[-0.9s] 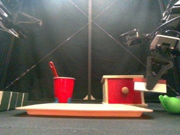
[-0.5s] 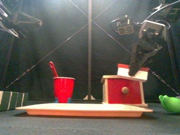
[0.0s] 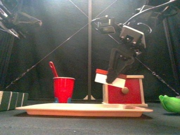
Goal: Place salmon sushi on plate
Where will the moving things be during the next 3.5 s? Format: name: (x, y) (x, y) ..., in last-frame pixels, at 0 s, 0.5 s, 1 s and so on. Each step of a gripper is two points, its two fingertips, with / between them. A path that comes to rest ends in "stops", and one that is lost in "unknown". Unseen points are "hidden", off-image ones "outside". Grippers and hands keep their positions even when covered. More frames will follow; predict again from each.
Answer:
salmon sushi toy: (110, 78) (93, 89) (84, 88) (84, 92) (83, 98) (82, 102) (82, 102) (83, 101)
right gripper: (109, 83)/(108, 84) (92, 95)/(92, 94) (82, 94)/(83, 94) (82, 98)/(83, 97) (82, 98)/(84, 97) (82, 98)/(84, 97) (83, 99)/(85, 98) (85, 99)/(87, 99)

